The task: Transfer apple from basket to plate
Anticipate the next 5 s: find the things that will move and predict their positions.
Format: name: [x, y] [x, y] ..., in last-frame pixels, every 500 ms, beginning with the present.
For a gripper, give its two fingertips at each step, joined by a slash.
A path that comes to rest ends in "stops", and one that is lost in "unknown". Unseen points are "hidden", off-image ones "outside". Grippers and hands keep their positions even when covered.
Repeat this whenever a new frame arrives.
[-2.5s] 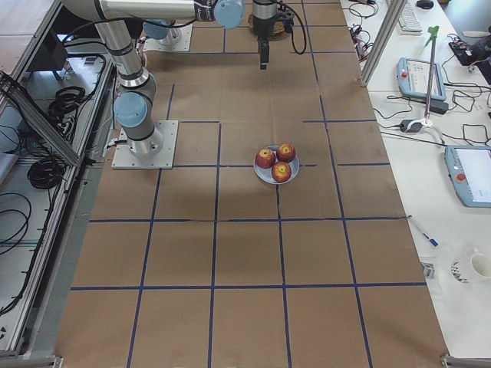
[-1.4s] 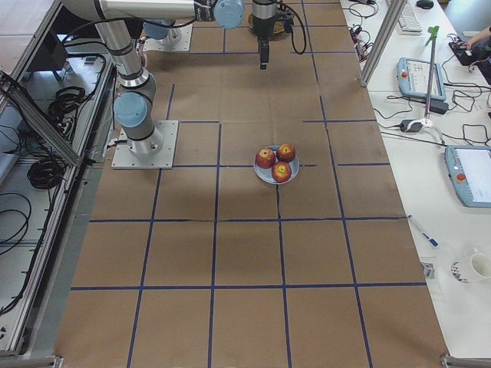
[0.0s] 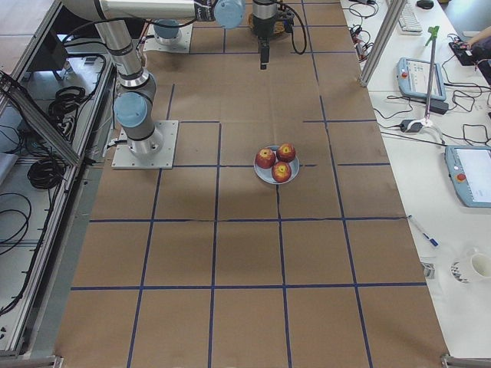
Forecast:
yellow-red apple: hidden hidden hidden hidden hidden hidden hidden [269, 64] [269, 72] [270, 79] [270, 80]
robot's left gripper: [262, 5]/[260, 13] [272, 13]/[269, 22] [273, 15]/[270, 24] [271, 20]/[268, 29] [270, 24]/[268, 32] [272, 23]/[271, 28] [271, 27]/[271, 33] [267, 52]/[268, 58] [269, 75]/[271, 82] [270, 79]/[272, 86] [270, 79]/[272, 87]

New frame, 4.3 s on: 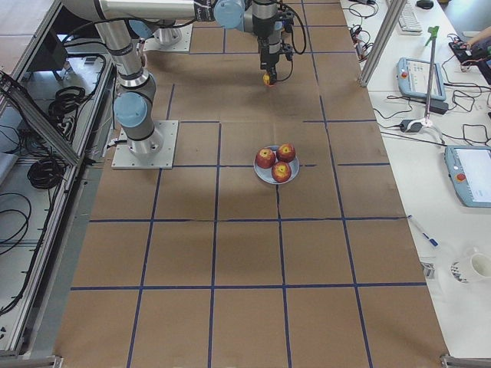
robot's left gripper: [270, 78]/[272, 85] [270, 79]/[272, 86] [270, 79]/[272, 87] [270, 73]/[273, 85] [274, 51]/[276, 62] [267, 8]/[266, 19] outside stops
robot's right gripper: [261, 54]/[263, 69] [261, 54]/[263, 69] [261, 54]/[263, 69] [262, 54]/[263, 69] [262, 53]/[263, 68] [264, 54]/[264, 69] [272, 48]/[271, 62] [278, 48]/[278, 60] [277, 61]/[277, 72] [274, 72]/[274, 84] [269, 78]/[269, 89]

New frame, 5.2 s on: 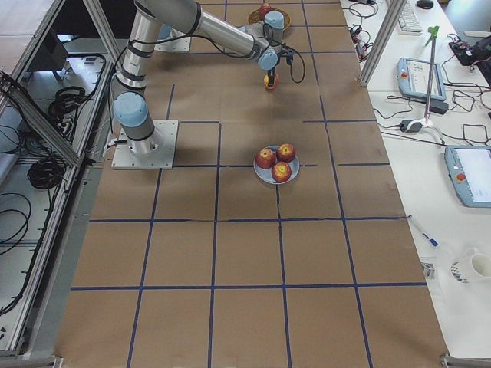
yellow-red apple: [271, 81] [279, 82] [286, 84] [288, 98] [285, 123] [282, 148] [280, 154] stops
robot's right gripper: [270, 79]/[270, 88] [279, 72]/[279, 79] [285, 72]/[286, 80] [290, 106]/[293, 115] [280, 138]/[284, 148] [278, 150]/[282, 160] [277, 150]/[280, 161] [277, 149]/[281, 162] [282, 142]/[289, 160] [286, 109]/[293, 127] [272, 69]/[275, 86]

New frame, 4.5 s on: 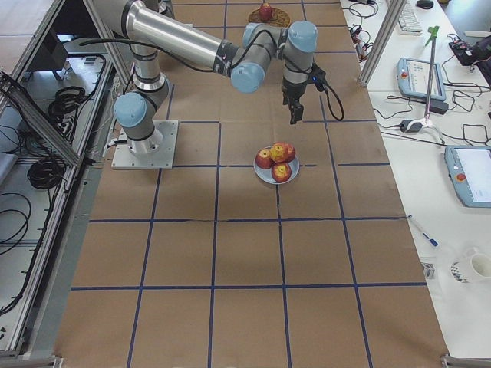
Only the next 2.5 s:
robot's right gripper: [286, 105]/[293, 123] [270, 67]/[273, 83] [256, 54]/[258, 71] [254, 53]/[255, 70] [257, 50]/[256, 66] [257, 51]/[256, 66]

